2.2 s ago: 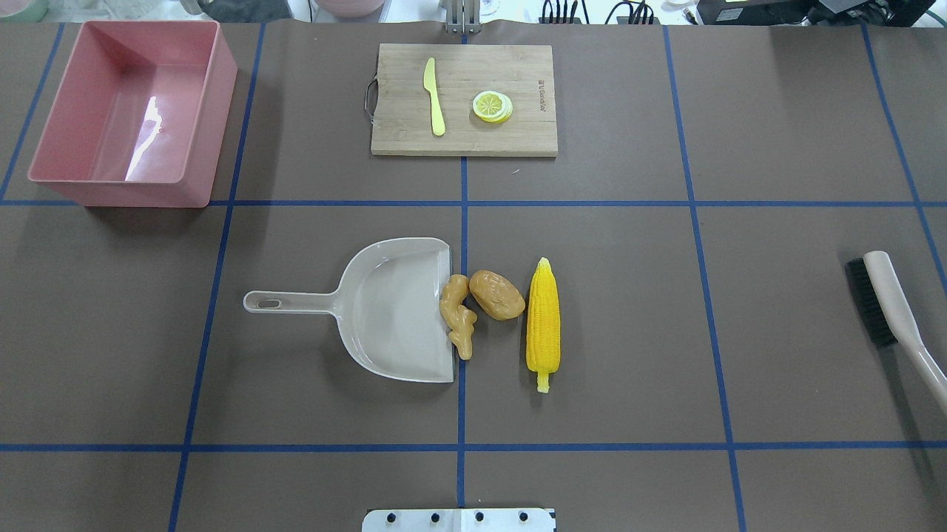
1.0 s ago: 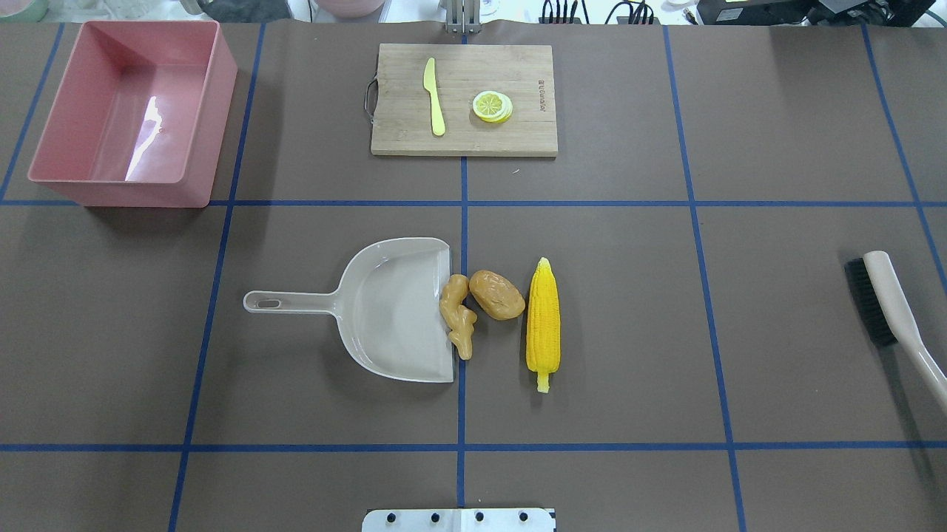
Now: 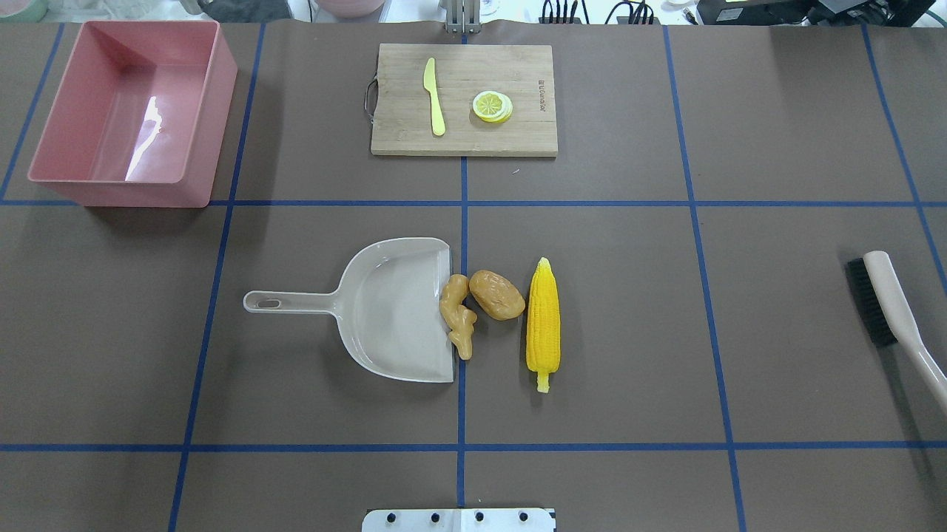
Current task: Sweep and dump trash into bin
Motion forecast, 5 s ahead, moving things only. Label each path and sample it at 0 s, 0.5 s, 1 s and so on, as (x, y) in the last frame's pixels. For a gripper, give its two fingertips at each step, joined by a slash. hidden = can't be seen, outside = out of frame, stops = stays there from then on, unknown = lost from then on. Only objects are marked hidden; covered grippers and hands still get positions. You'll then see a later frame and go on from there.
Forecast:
white brush with black bristles: (900, 325) (900, 325) (900, 325) (900, 325) (900, 325) (900, 325) (900, 325) (898, 326) (894, 327) (880, 325) (814, 309)
robot's left gripper: outside outside outside (44, 133)/(81, 166) (159, 141)/(181, 187) (231, 151)/(241, 207) (272, 170)/(272, 231) (304, 199)/(300, 261) (285, 223)/(280, 284) (293, 238)/(295, 294) (316, 266)/(319, 322)
robot's right gripper: outside outside outside outside outside (922, 363)/outside (904, 381)/outside (901, 390)/(946, 385) (914, 397)/(930, 395) (901, 398)/(916, 395) (828, 365)/(845, 362)

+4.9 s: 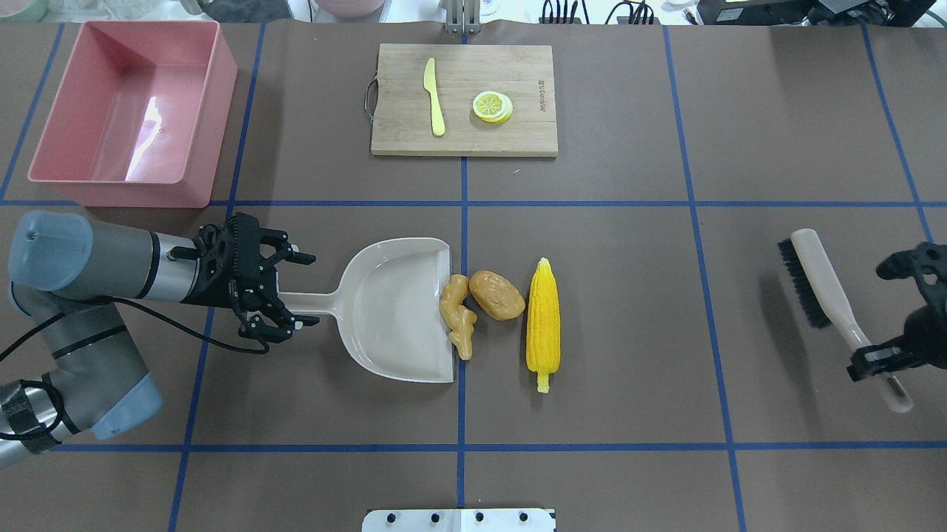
white brush with black bristles: (833, 306) (755, 318) (677, 331) (606, 341) (582, 341) (546, 341) (520, 341) (501, 338) (466, 330) (441, 328) (435, 332)
yellow corn cob: (543, 324) (543, 324) (543, 324) (543, 324) (543, 324) (518, 322) (493, 319) (476, 317) (446, 312) (424, 311) (419, 310)
brown potato: (497, 294) (497, 294) (497, 294) (497, 294) (497, 294) (487, 293) (468, 281) (455, 274) (427, 268) (404, 270) (394, 272)
tan ginger root: (459, 315) (459, 315) (459, 315) (459, 315) (459, 315) (455, 316) (447, 318) (434, 316) (408, 318) (387, 323) (380, 326)
robot's left gripper: (313, 262)/(316, 318) (317, 272)/(320, 327) (326, 280)/(328, 334) (329, 285)/(332, 339) (331, 288)/(333, 341) (331, 289)/(333, 343) (335, 289)/(337, 343) stops
robot's right gripper: (852, 377)/(868, 374) (741, 361)/(758, 359) (650, 393)/(668, 392) (607, 411)/(625, 410) (576, 408)/(594, 408) (535, 409)/(553, 409) (510, 408)/(528, 409) (488, 403)/(506, 404) (453, 395)/(471, 396) (426, 393)/(445, 395) (422, 399)/(441, 401)

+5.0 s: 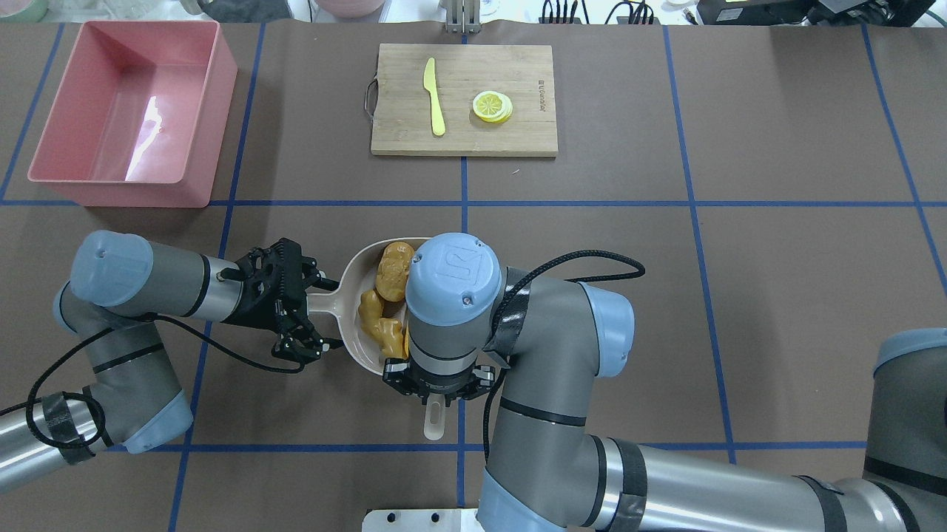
white dustpan: (380, 309) (380, 309) (380, 309) (380, 309) (380, 309) (383, 308) (389, 304) (390, 272) (381, 214) (365, 153) (289, 59)
white brush with black bristles: (435, 332) (465, 324) (494, 316) (594, 299) (722, 278) (818, 273) (857, 289) (861, 296) (862, 301) (863, 307) (868, 320)
yellow corn cob: (419, 310) (419, 310) (419, 310) (419, 310) (419, 310) (421, 309) (425, 302) (420, 268) (409, 207) (389, 141) (291, 31)
brown potato: (394, 272) (390, 273) (387, 275) (386, 275) (386, 275) (387, 275) (388, 272) (381, 243) (365, 188) (341, 131) (252, 58)
tan ginger root: (380, 327) (379, 329) (378, 330) (377, 331) (377, 331) (380, 332) (386, 330) (386, 303) (380, 249) (368, 190) (299, 81)
robot's left gripper: (338, 289)/(341, 343) (338, 289)/(340, 343) (338, 289)/(340, 343) (338, 289)/(340, 343) (338, 290)/(340, 343) (338, 292)/(341, 343) (345, 301)/(346, 329) (347, 291)/(349, 310) (349, 261)/(352, 282) (315, 176)/(326, 193) (258, 111)/(275, 115)
robot's right gripper: (422, 400)/(440, 401) (426, 397)/(445, 398) (469, 383)/(487, 384) (572, 367)/(591, 368) (723, 341)/(742, 342) (826, 337)/(844, 338) (861, 353)/(877, 354) (865, 363)/(880, 363) (869, 368)/(884, 368) (870, 370)/(886, 370) (862, 369)/(899, 369)

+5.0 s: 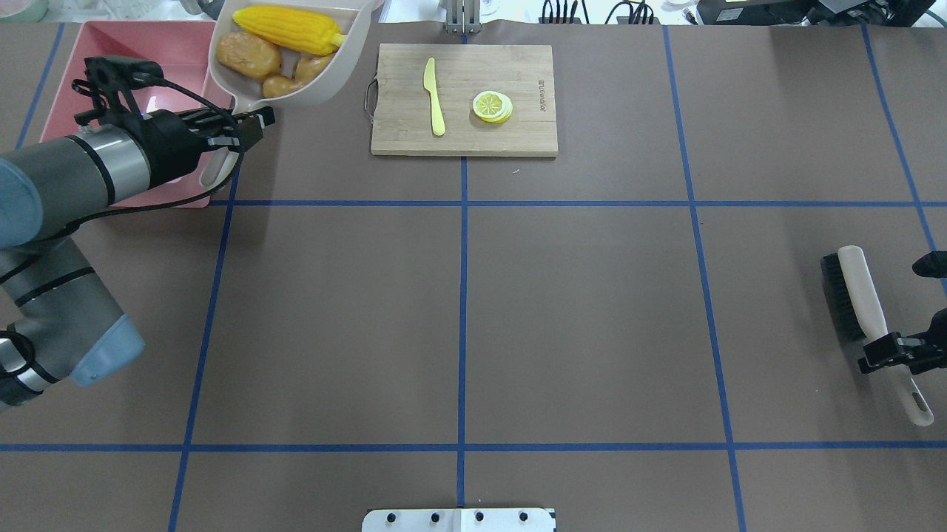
white dustpan: (286, 55) (190, 42) (138, 62) (120, 70) (106, 71) (105, 64) (159, 46) (248, 53) (312, 102) (350, 166) (364, 228)
yellow corn cob: (287, 27) (192, 15) hidden hidden hidden (138, 115) (138, 115) (138, 115) hidden hidden (138, 115)
brown potato: (249, 55) (156, 53) hidden hidden hidden hidden (107, 105) (108, 105) hidden hidden (108, 105)
tan ginger root: (296, 77) (237, 61) hidden hidden hidden (172, 145) (179, 148) (179, 148) hidden hidden hidden
robot's left gripper: (256, 110)/(272, 114) (170, 94)/(184, 89) (116, 114)/(124, 100) (91, 116)/(94, 95) (80, 115)/(83, 92) (85, 113)/(90, 94) (115, 83)/(124, 78) (206, 96)/(216, 105) (253, 122)/(260, 142) (294, 175)/(297, 197) (317, 230)/(315, 252)
robot's right gripper: (862, 368)/(901, 369) (875, 350)/(930, 355) outside outside outside outside outside stops

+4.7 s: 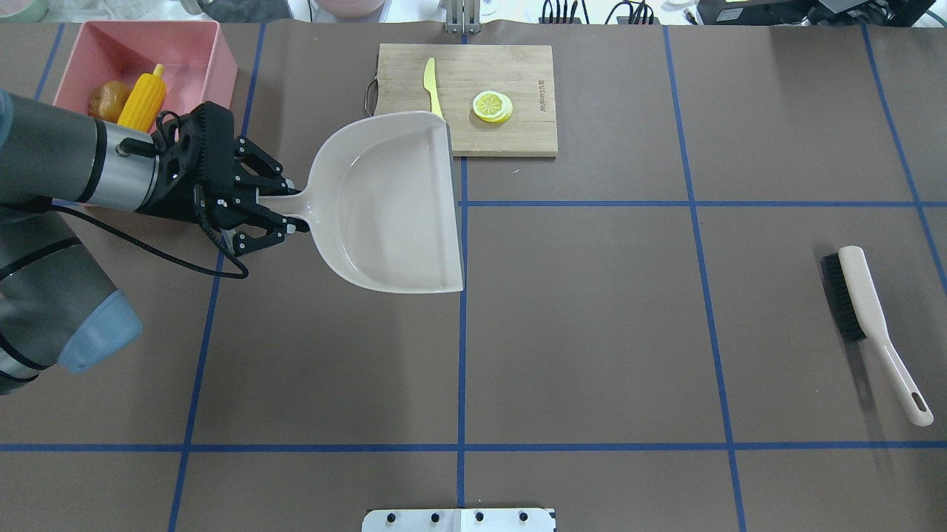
white dustpan: (367, 204) (362, 249) (359, 284) (360, 290) (363, 298) (371, 310) stops
robot's left gripper: (311, 203)/(311, 226) (319, 252)/(316, 273) (306, 270)/(303, 290) (307, 274)/(305, 294) (314, 283)/(311, 302) (324, 292)/(320, 312) (326, 294)/(322, 314) (327, 292)/(324, 312) (329, 291)/(325, 310) (334, 288)/(330, 309) (334, 266)/(323, 320)

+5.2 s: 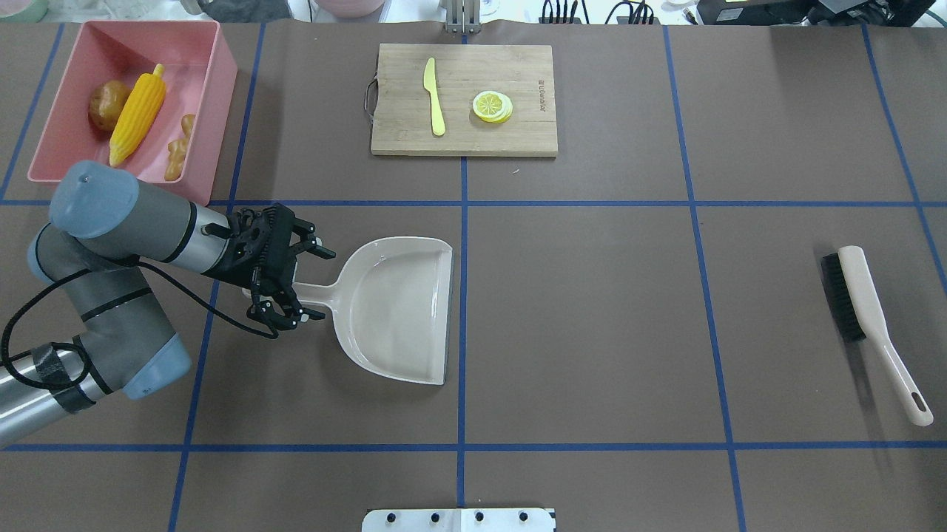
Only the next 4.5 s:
robot's left gripper: (332, 259)/(322, 315) (296, 211)/(292, 270) (230, 99)/(250, 158) (123, 74)/(160, 126) outside/(3, 159) outside outside outside outside outside

